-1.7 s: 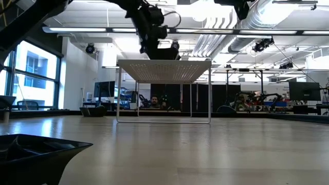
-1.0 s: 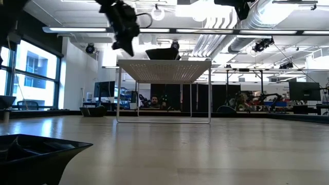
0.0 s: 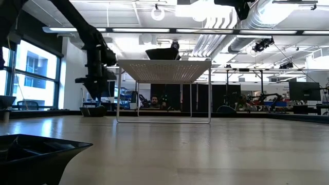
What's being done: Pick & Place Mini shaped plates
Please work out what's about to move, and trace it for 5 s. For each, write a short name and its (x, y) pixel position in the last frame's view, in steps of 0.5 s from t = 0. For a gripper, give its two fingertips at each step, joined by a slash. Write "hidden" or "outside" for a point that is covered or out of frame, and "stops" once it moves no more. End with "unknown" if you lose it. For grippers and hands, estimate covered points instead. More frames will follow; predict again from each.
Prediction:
small black bowl: (93, 112) (92, 108) (90, 105) (98, 86) (116, 30) (156, 24) (158, 40) (162, 49) (162, 51) (161, 53) (161, 54)
robot's left gripper: (94, 98)/(98, 98) (85, 108)/(90, 108) (88, 108)/(88, 108) (91, 81)/(91, 80) (106, 34)/(106, 34) (142, 27)/(142, 27) (144, 41)/(144, 41) (147, 48)/(147, 48) (146, 49)/(149, 48) (144, 37)/(145, 36) (126, 21)/(126, 21)
robot's right gripper: (214, 2)/(214, 2) (214, 2)/(214, 2) (214, 2)/(214, 2) (214, 2)/(214, 3) (214, 7)/(214, 7) (215, 11)/(215, 11) (217, 12)/(217, 12) (217, 12)/(217, 12) (217, 12)/(217, 13) (217, 13)/(217, 14) (217, 9)/(217, 9)

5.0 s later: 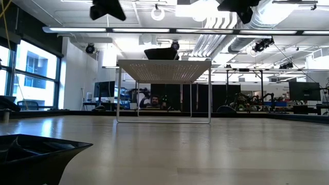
robot's left gripper: (126, 21)/(126, 21) (88, 29)/(88, 29) (62, 42)/(62, 42) (62, 57)/(62, 57) (56, 53)/(56, 53) (55, 52)/(55, 52) (55, 52)/(54, 52) (51, 51)/(51, 51) (51, 59)/(46, 53) (23, 68)/(0, 55) (7, 87)/outside
robot's right gripper: (217, 9)/(217, 9) (213, 6)/(213, 6) (212, 5)/(212, 5) outside outside outside outside outside outside outside outside

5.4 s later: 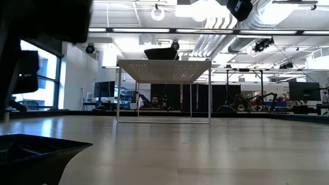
black square mini plate: (32, 160) (49, 164) (58, 165) (58, 165) (54, 163) (113, 97) (150, 106) (173, 113) (184, 118) (190, 125) (190, 125)
robot's left gripper: outside outside outside outside/(8, 127) outside (90, 70)/(91, 70) (144, 88)/(144, 88) (150, 105)/(150, 105) (167, 110)/(168, 109) (162, 95)/(165, 91) (120, 50)/(120, 50)
robot's right gripper: outside outside outside outside outside outside (248, 5)/(248, 5) (242, 23)/(242, 23) (243, 65)/(243, 68) (238, 74)/(237, 83) (212, 102)/(219, 110)

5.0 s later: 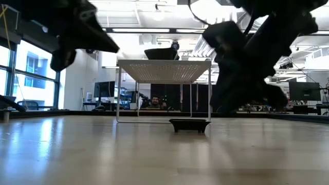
black square mini plate: (190, 125) (188, 125) (183, 106) (173, 40) hidden hidden hidden hidden hidden hidden hidden
robot's left gripper: (120, 50)/(120, 50) (101, 58)/(101, 58) (98, 54)/(98, 54) (97, 28)/(97, 28) (106, 21)/(106, 21) (111, 28)/(111, 28) (112, 29)/(112, 29) (114, 27)/(114, 27) (119, 31)/(119, 31) (118, 34)/(118, 34) (119, 29)/(119, 29)
robot's right gripper: (212, 102)/(219, 110) (199, 120)/(205, 126) (196, 105)/(196, 106) (178, 7)/(178, 7) (180, 43)/(180, 43) (173, 65)/(173, 66) (172, 67)/(173, 68) (170, 42)/(171, 43) (199, 31)/(199, 31) (228, 42)/(228, 42) (242, 48)/(242, 49)

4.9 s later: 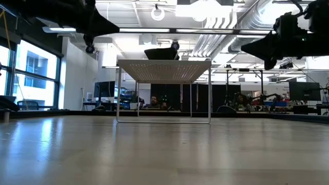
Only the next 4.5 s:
robot's left gripper: (119, 31)/(119, 31) (116, 39)/(116, 39) (96, 44)/(96, 44) (90, 54)/(90, 54) stops
robot's right gripper: (240, 47)/(240, 47) (244, 51)/(244, 51) (244, 50)/(244, 50) (244, 58)/(245, 58) (245, 62)/(245, 63) stops

